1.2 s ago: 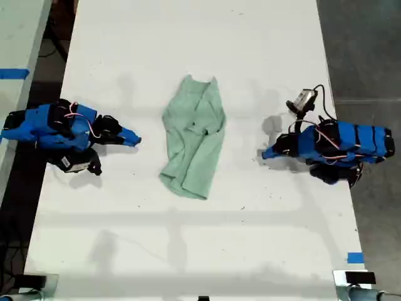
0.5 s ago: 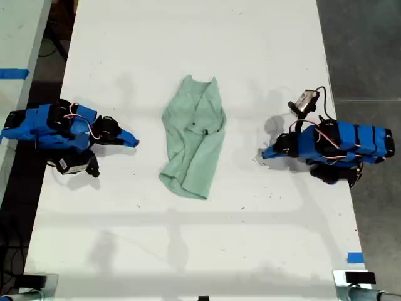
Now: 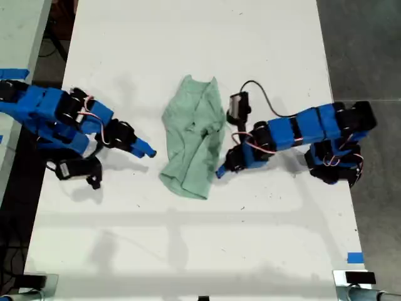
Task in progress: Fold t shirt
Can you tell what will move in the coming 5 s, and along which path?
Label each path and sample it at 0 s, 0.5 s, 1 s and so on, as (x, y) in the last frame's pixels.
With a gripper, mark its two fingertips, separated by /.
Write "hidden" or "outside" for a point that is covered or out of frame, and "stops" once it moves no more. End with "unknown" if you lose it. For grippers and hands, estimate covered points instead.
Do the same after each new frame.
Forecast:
light green t-shirt: (194, 138) (194, 138) (191, 143) (188, 147) (187, 142) stops
robot's left gripper: (147, 157)/(153, 157) (164, 173)/(173, 176) (180, 188)/(180, 188) (175, 200)/(175, 200) (178, 117)/(181, 117) (154, 77)/(167, 72) (126, 123)/(126, 123) (135, 155)/(136, 155) (136, 152)/(138, 152) stops
robot's right gripper: (238, 168)/(226, 169) (213, 180)/(199, 183) (213, 182)/(205, 184) (201, 190)/(200, 190) (205, 123)/(204, 122) (248, 91)/(235, 83) (266, 137)/(265, 137) (275, 162)/(274, 162) (273, 162)/(266, 163) stops

